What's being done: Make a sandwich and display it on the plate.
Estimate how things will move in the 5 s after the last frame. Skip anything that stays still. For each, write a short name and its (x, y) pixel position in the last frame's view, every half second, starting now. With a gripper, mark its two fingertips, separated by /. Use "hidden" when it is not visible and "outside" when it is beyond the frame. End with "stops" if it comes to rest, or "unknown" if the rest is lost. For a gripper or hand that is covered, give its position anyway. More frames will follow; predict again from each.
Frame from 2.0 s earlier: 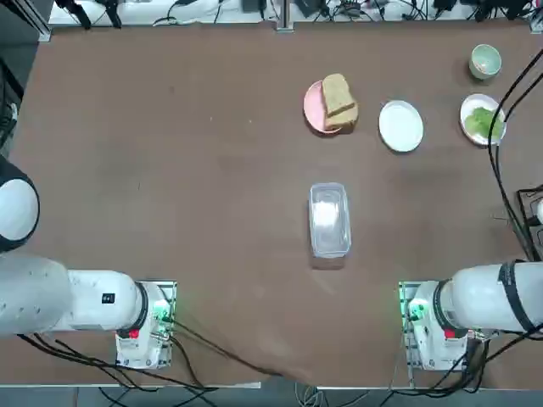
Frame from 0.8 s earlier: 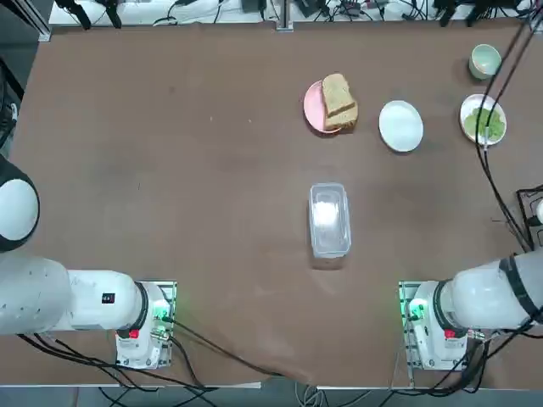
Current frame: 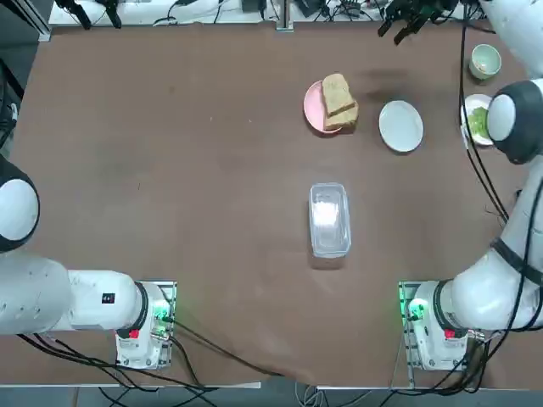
light bread slice: (338, 94) (338, 94) (338, 94) (338, 94) (338, 94) (338, 94) (338, 94) (338, 94) (338, 94) (338, 94) (338, 82)
right gripper: (379, 36)/(396, 44) (363, 46)/(375, 59) (354, 56)/(364, 68) (347, 62)/(357, 73) (342, 66)/(349, 78) (339, 70)/(346, 80) (336, 72)/(344, 81) (334, 75)/(343, 81) (333, 76)/(339, 80) (334, 77)/(338, 80) (334, 60)/(338, 64)

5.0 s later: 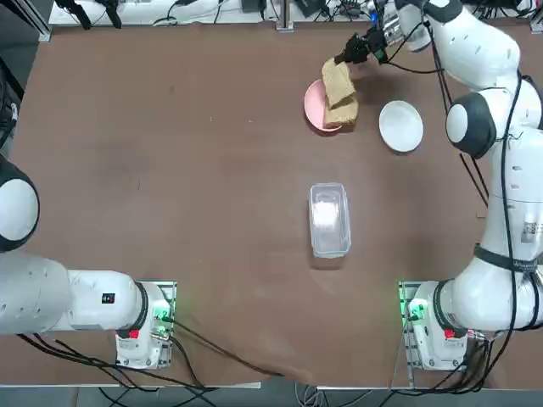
light bread slice: (338, 82) (352, 61) (391, 64) (406, 82) (406, 99) (406, 108) (404, 112) (403, 115) (401, 119) stops
right gripper: (334, 60)/(338, 64) (349, 37)/(352, 41) (388, 39)/(391, 43) (403, 58)/(406, 62) (403, 77)/(407, 81) (403, 86)/(407, 89) (401, 91)/(404, 94) (399, 94)/(403, 98) (399, 98)/(402, 101) (399, 100)/(402, 103) (401, 95)/(406, 106)

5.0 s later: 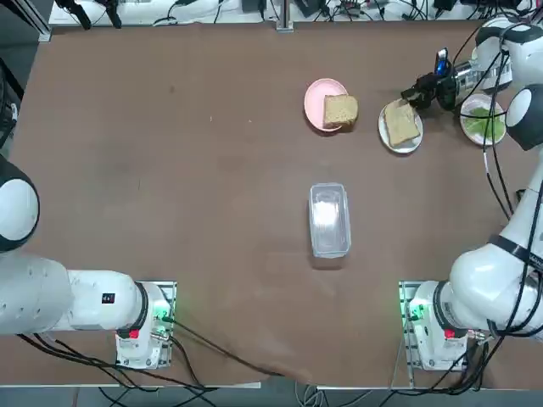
pale green cup: (485, 62) (485, 62) (485, 62) (485, 62) (485, 62) (485, 62) (485, 62) (487, 62) (493, 56) (484, 44) (456, 40)
right gripper: (401, 95)/(406, 106) (409, 88)/(412, 102) (417, 78)/(416, 93) (427, 66)/(427, 79) (445, 59)/(453, 63) (462, 61)/(473, 59) (469, 70)/(480, 63) (471, 77)/(480, 69) (478, 71)/(483, 66) (468, 58)/(474, 53) (442, 49)/(448, 45)

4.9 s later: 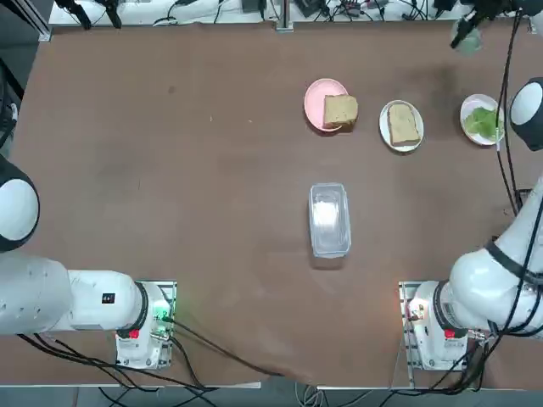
pale green cup: (467, 36) (425, 53) (400, 75) (398, 94) (400, 101) (401, 107) (402, 110) (403, 111) (406, 108) (408, 108) (411, 108)
right gripper: (451, 47)/(457, 42) (413, 54)/(418, 52) (392, 71)/(397, 71) (391, 86)/(396, 86) (395, 90)/(400, 92) (398, 93)/(403, 96) (400, 95)/(406, 98) (403, 96)/(408, 99) (406, 93)/(411, 98) (410, 94)/(414, 99) (414, 94)/(418, 100)

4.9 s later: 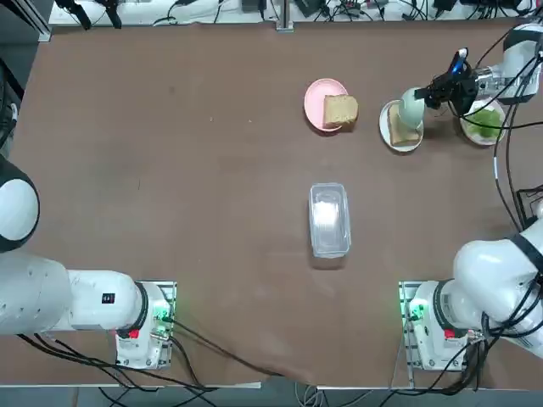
pale green cup: (411, 108) (410, 108) (411, 107) (411, 105) (411, 104) (411, 103) (411, 102) (413, 98) (415, 94) (432, 85) (454, 73)
right gripper: (414, 94)/(418, 99) (413, 95)/(418, 101) (414, 95)/(419, 100) (416, 93)/(420, 98) (417, 92)/(420, 97) (418, 91)/(421, 96) (418, 90)/(422, 95) (421, 87)/(424, 92) (424, 84)/(427, 89) (436, 78)/(440, 81) (452, 72)/(457, 72)

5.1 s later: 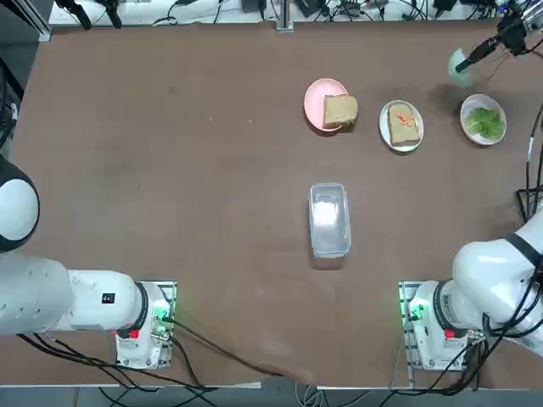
pale green cup: (461, 69) (482, 56) (490, 57) (483, 63) (479, 64) stops
right gripper: (456, 70)/(462, 69) (471, 66)/(476, 63) (476, 72)/(481, 68) (471, 78)/(477, 72) (467, 79)/(473, 73) (460, 80)/(472, 70) (465, 73)/(475, 65) (481, 77)/(486, 70) (484, 107)/(490, 100) (483, 130)/(489, 123) (483, 136)/(489, 129)

